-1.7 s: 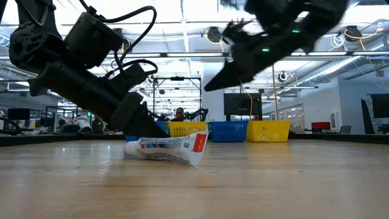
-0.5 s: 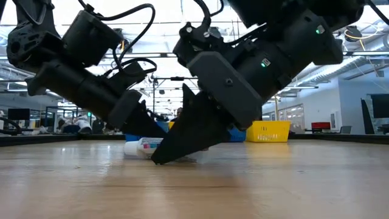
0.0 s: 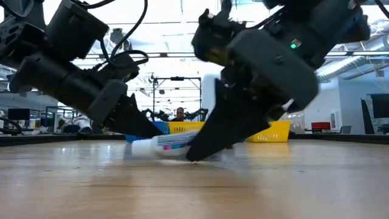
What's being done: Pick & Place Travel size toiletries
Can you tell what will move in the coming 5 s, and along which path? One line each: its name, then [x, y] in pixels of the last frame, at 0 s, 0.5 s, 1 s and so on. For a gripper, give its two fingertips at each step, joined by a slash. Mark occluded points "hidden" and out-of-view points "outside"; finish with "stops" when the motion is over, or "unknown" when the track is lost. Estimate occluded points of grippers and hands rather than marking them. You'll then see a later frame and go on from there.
white toothpaste tube: [185, 146] [214, 122] [243, 98] [260, 118] hidden hidden hidden hidden hidden hidden hidden
robot's left gripper: [157, 136]/[161, 136] [157, 135]/[160, 136] [158, 134]/[163, 135] [158, 137]/[164, 139] [158, 137]/[163, 140] [158, 137]/[163, 140] [157, 138]/[162, 141] [156, 139]/[161, 142] [159, 136]/[165, 138] [155, 75]/[159, 69] [122, 64]/[124, 60]
robot's right gripper: [195, 151]/[196, 151] [227, 102]/[228, 102] [246, 98]/[247, 98] [259, 115]/[262, 114] [265, 124]/[268, 123] [262, 123]/[269, 121] [254, 89]/[259, 88] [292, 36]/[286, 46] [305, 39]/[296, 48] [315, 71]/[304, 76] [318, 80]/[307, 84]

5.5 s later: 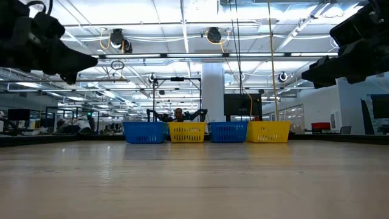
robot's left gripper: [100, 62]/[100, 62] [95, 67]/[95, 66] [87, 53]/[86, 52] [88, 52]/[87, 51] stops
robot's right gripper: [318, 80]/[307, 84] [318, 80]/[307, 84] [318, 80]/[307, 84] [318, 80]/[307, 84] [318, 80]/[307, 84] [319, 64]/[308, 69] [319, 54]/[309, 60] [318, 48]/[307, 54] stops

